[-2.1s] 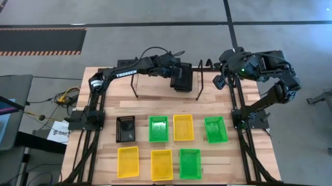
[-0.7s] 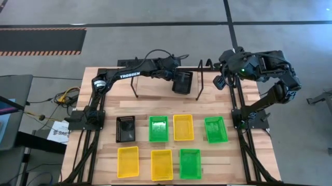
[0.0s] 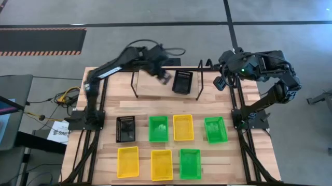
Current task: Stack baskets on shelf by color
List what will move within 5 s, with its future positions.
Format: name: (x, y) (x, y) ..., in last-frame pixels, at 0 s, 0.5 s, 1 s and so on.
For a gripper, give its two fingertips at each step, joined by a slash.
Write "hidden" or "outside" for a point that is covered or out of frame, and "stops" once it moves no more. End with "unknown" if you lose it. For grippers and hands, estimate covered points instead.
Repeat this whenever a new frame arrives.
robot's left gripper: (161, 73)/(163, 75) (128, 83)/(132, 85) (112, 110)/(116, 112) (105, 121)/(109, 122) (111, 119)/(114, 120) (120, 104)/(123, 106) (129, 97)/(131, 98) stops
robot's right gripper: (213, 67)/(213, 67) (211, 73)/(211, 72) (199, 89)/(199, 88) (187, 104)/(187, 104) (196, 108)/(196, 108) (216, 111)/(216, 111) (194, 109)/(194, 109) (174, 107)/(174, 107) (171, 97)/(171, 97) (169, 88)/(169, 88) (177, 92)/(177, 92)

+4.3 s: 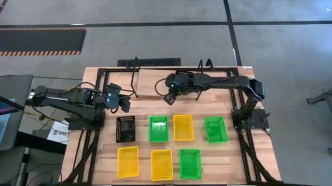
green plastic basket: (216, 129) (216, 129) (216, 129) (216, 129) (216, 129) (216, 129) (216, 129) (216, 129) (216, 129) (211, 130) (181, 103)
robot's right gripper: (168, 90)/(168, 90) (170, 88)/(170, 88) (182, 90)/(182, 90) (183, 94)/(183, 94) (186, 93)/(186, 93) (211, 116)/(211, 116) (226, 132)/(230, 131) (224, 132)/(231, 131) (221, 134)/(227, 134) (219, 137)/(219, 137) (189, 105)/(189, 105)

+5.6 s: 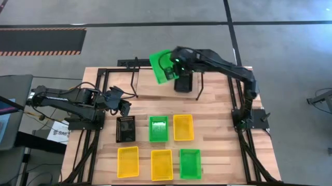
green plastic basket: (163, 67) (155, 75) (157, 78) (158, 82) (159, 81) (160, 78) (161, 79) (162, 82) stops
robot's right gripper: (172, 70)/(173, 70) (163, 79)/(164, 79) (164, 81)/(164, 81) (166, 86)/(166, 86) (165, 87)/(165, 87) (167, 83)/(167, 83) (168, 84)/(168, 84) (169, 86)/(169, 86) (168, 84)/(170, 84) (174, 83)/(175, 82) (182, 89)/(182, 89)

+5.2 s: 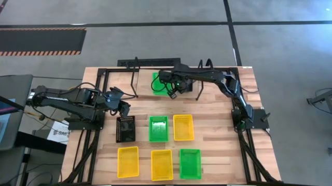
robot's right gripper: (184, 91)/(184, 91) (187, 91)/(187, 91) (185, 81)/(185, 81) (184, 84)/(184, 84) (185, 86)/(185, 86) (183, 90)/(183, 90) (179, 85)/(179, 85) (169, 82)/(169, 82) (183, 79)/(183, 79) (185, 80)/(185, 80) (187, 78)/(187, 78)

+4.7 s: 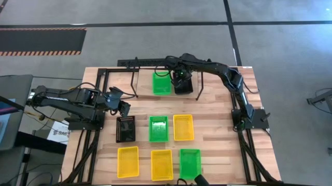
robot's left gripper: (129, 104)/(130, 105) (129, 104)/(130, 106) (127, 104)/(129, 106) (120, 106)/(122, 107) (115, 117)/(117, 118) (117, 128)/(120, 128) (116, 129)/(120, 129) (112, 130)/(117, 131) (117, 133)/(121, 133) (119, 131)/(123, 132) (120, 129)/(124, 130)
robot's right gripper: (186, 79)/(186, 79) (190, 77)/(190, 77) (189, 78)/(189, 78) (195, 94)/(195, 94) (202, 110)/(202, 110) (206, 102)/(206, 102) (213, 104)/(213, 104) stops

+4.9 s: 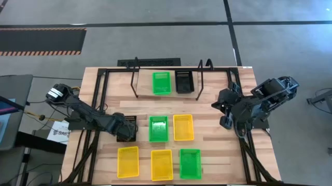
black plastic basket: (127, 129) (129, 129) (133, 111) (134, 104) (155, 95) (167, 86) (176, 77) (185, 68) (189, 74) (187, 76) (186, 75)
robot's left gripper: (119, 130)/(124, 131) (123, 128)/(123, 128) (129, 109)/(129, 109) (129, 101)/(129, 101) (149, 89)/(149, 89) (180, 80)/(180, 80) (177, 73)/(177, 73) (179, 68)/(179, 68) (184, 75)/(184, 75) (180, 77)/(180, 77) (178, 77)/(178, 77)
robot's right gripper: (211, 106)/(212, 105) (211, 105)/(211, 105) (210, 102)/(210, 102) (200, 107)/(200, 107) (202, 111)/(202, 111) (221, 86)/(221, 86) (247, 48)/(247, 48) (272, 37)/(272, 37) (280, 37)/(280, 37) stops

